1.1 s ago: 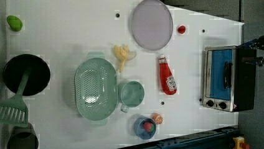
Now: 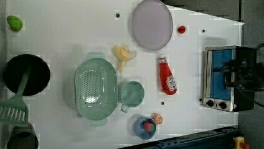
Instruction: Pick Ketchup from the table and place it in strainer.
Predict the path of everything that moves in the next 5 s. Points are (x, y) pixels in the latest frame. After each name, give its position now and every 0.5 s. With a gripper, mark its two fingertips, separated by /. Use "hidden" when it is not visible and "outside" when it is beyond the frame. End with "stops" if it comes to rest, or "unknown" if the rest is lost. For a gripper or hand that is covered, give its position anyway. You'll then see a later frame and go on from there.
red ketchup bottle: (167, 77) (167, 77) (167, 77) (167, 77) (168, 76) (177, 74) (196, 76) (208, 77) (177, 79) (146, 85) (119, 91)
black robot gripper: (213, 70)/(225, 84) (187, 75)/(202, 77) (179, 75)/(195, 75) (164, 81)/(180, 81) (161, 82)/(175, 82) (169, 82)/(183, 82) (187, 84)/(202, 85) (197, 87)/(214, 88) (166, 90)/(184, 92) (134, 95)/(153, 97) (106, 100)/(125, 101)

